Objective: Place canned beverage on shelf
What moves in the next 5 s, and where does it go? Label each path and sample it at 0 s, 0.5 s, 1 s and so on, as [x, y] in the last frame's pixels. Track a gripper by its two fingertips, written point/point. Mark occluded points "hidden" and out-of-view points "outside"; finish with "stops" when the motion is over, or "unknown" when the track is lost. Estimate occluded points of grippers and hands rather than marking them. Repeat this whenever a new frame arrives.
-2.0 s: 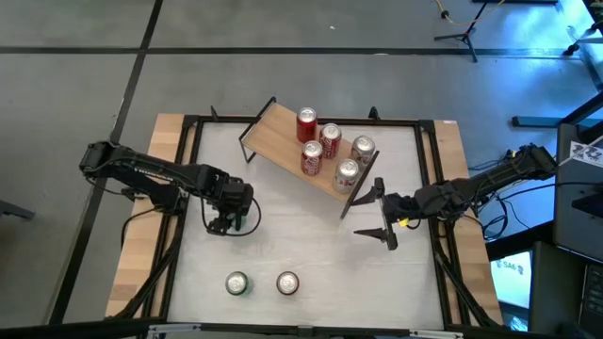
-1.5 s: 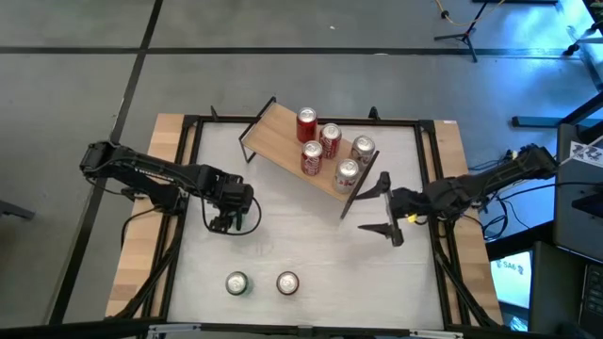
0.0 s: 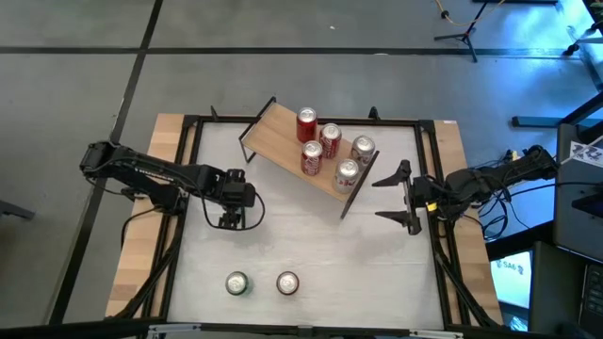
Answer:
robot's left gripper: [246, 194]/[243, 214] [257, 186]/[256, 208] [240, 178]/[245, 201] [215, 181]/[228, 200] [218, 189]/[231, 206] [224, 193]/[237, 210] [226, 196]/[237, 212] [230, 194]/[242, 210] [230, 196]/[242, 212] [232, 198]/[240, 213] [244, 206]/[242, 223]
robot's right gripper: [375, 212]/[372, 186] [375, 212]/[372, 186] [386, 204]/[383, 178] [385, 207]/[382, 183] [381, 215]/[377, 191] stops

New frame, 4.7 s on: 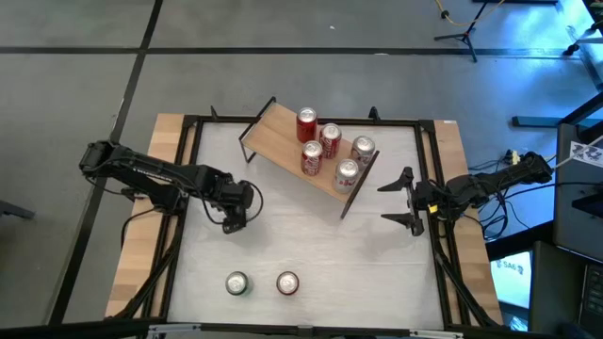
green soda can: hidden hidden hidden [271, 152] [273, 131] [269, 132] [267, 135] [267, 134] [269, 133] stops
robot's left gripper: [238, 203]/[241, 219] [247, 207]/[244, 224] [258, 183]/[257, 202] [269, 133]/[272, 152] [274, 116]/[278, 133] [268, 118]/[271, 135] [265, 121]/[268, 137] [266, 119]/[270, 137] [269, 119]/[273, 137] [274, 120]/[279, 137] [274, 119]/[280, 136]

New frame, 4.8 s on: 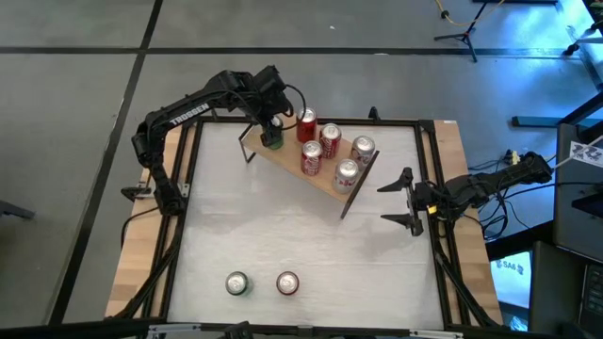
robot's left gripper: [274, 119]/[280, 136] [274, 119]/[280, 137] [273, 117]/[281, 136] [276, 109]/[284, 130] [270, 91]/[279, 113] [250, 117]/[258, 139] [255, 144]/[264, 165] [266, 166]/[276, 184] [260, 146]/[276, 160] [263, 146]/[279, 161] [259, 139]/[276, 150]

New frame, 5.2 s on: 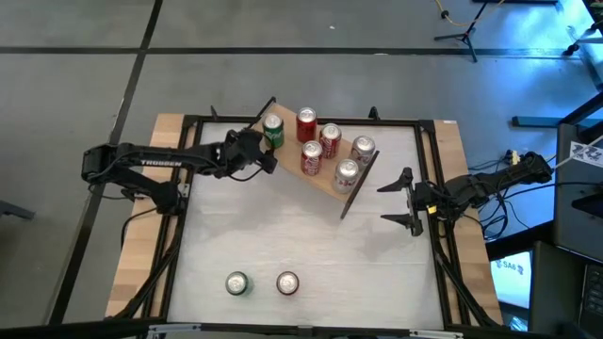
green soda can: [273, 131] [274, 124] [274, 118] [276, 113] stops
robot's left gripper: [259, 137]/[275, 148] [261, 131]/[275, 139] [259, 125]/[273, 132] [265, 121]/[279, 128] [264, 120]/[278, 126] [261, 119]/[276, 125] [265, 123]/[279, 130] [278, 151]/[285, 164] [283, 193]/[282, 210] [284, 218]/[278, 238] [261, 241]/[259, 262]

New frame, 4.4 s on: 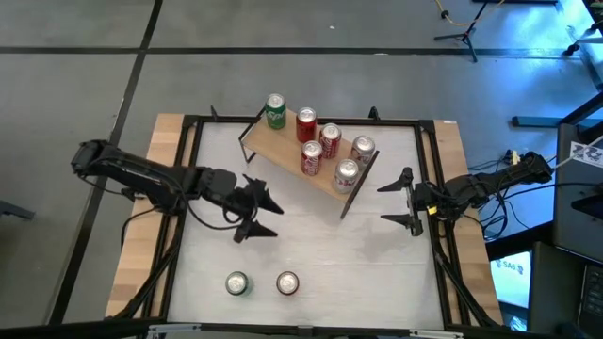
robot's left gripper: [284, 214]/[278, 234] [269, 240]/[263, 260] [242, 252]/[244, 277] [225, 270]/[228, 296] [230, 270]/[235, 295] [236, 270]/[242, 295] [237, 271]/[243, 295] [237, 272]/[242, 296] [238, 273]/[244, 291] [245, 265]/[254, 280] [258, 234]/[272, 245]

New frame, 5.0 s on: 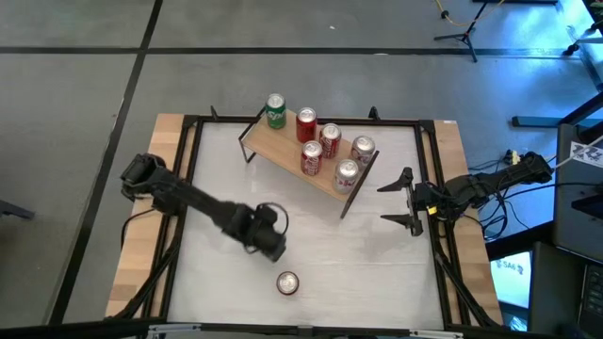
robot's left gripper: [258, 234]/[272, 245] [266, 210]/[282, 214] [269, 197]/[286, 192] [268, 199]/[286, 193] [268, 198]/[287, 194] [269, 200]/[290, 197] [267, 201]/[290, 202] [270, 195]/[288, 207] [275, 189]/[284, 210] stops

